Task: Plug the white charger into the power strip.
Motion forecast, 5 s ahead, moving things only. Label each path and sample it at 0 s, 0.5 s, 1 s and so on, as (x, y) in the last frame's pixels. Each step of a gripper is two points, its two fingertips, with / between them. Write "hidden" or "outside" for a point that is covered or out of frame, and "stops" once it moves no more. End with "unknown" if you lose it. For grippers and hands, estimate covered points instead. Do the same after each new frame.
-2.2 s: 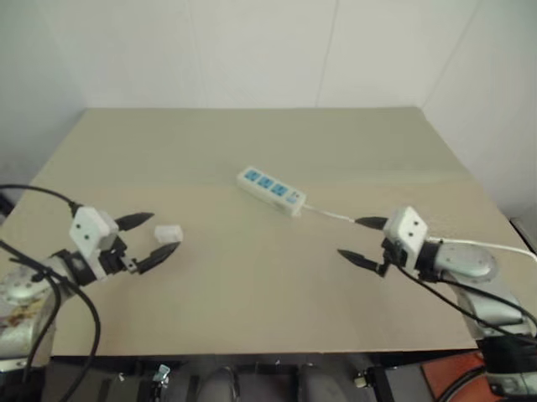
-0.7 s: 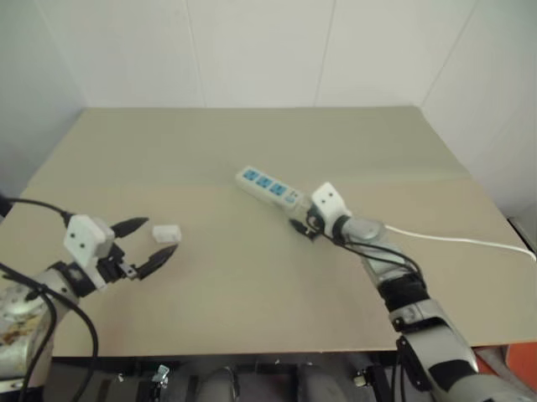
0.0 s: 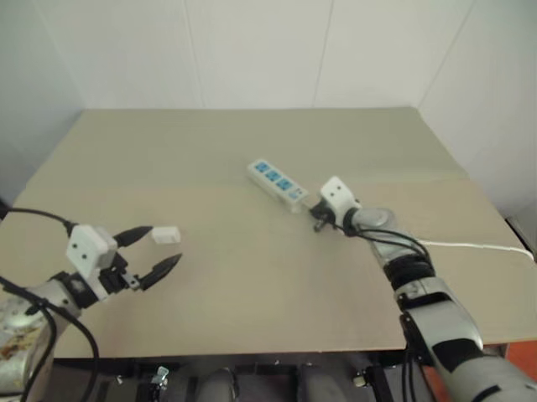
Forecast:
white power strip with blue sockets: (278, 185) (276, 204) (265, 234) (265, 234) (265, 234) (265, 234) (259, 236) (251, 240) (245, 255) (238, 270) (236, 276)
left gripper: (154, 227)/(182, 254) (155, 226)/(184, 253) (162, 226)/(189, 253) (169, 229)/(195, 258) (170, 230)/(195, 260) (172, 231)/(196, 261) (173, 232)/(197, 263) (174, 233)/(197, 265) (153, 219)/(171, 252) (132, 204)/(144, 240) (132, 200)/(135, 235)
right gripper: (310, 207)/(308, 210) (310, 227)/(307, 233) (312, 244)/(302, 259) (307, 233)/(289, 256) (296, 232)/(271, 251) (291, 233)/(266, 255) (284, 233)/(261, 255) (276, 234)/(257, 257) (268, 243)/(256, 271) (261, 253)/(256, 285) (257, 256)/(255, 290)

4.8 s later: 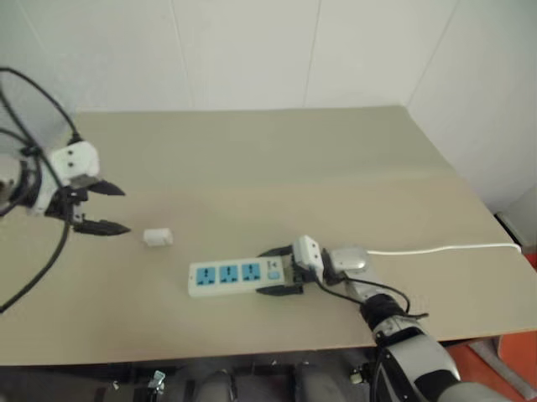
white charger: (159, 237) (159, 237) (159, 237) (161, 233) (163, 230) (194, 231) (247, 230) (258, 244) (253, 265) (253, 267) (251, 269)
left gripper: (126, 194)/(131, 230) (141, 208)/(141, 242) (156, 222)/(151, 254) (165, 222)/(163, 252) (167, 223)/(169, 245) (202, 220)/(206, 240) (257, 215)/(262, 230) (267, 228)/(272, 242) (262, 250)/(266, 264) (262, 253)/(266, 267) (260, 254)/(265, 269)

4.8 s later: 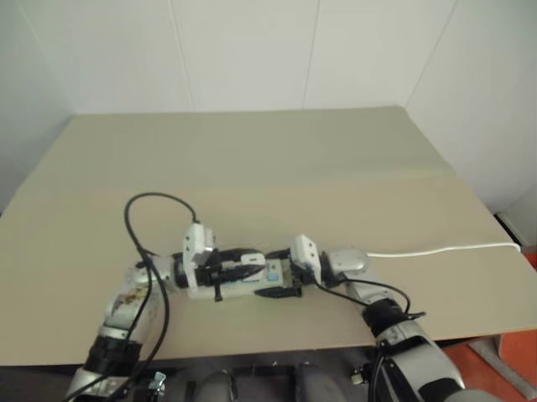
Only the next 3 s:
white charger: (253, 267) (250, 271) (247, 276) (247, 276) (248, 277) (254, 278) (256, 278)
left gripper: (262, 252)/(266, 266) (258, 258)/(263, 273) (255, 264)/(259, 279) (255, 264)/(259, 280) (247, 262)/(252, 293) (216, 254)/(220, 293) (163, 257)/(172, 295)
right gripper: (259, 258)/(253, 292) (257, 260)/(253, 294) (255, 262)/(253, 296) (255, 262)/(253, 296) (257, 263)/(254, 296) (269, 262)/(266, 299) (320, 252)/(317, 287)

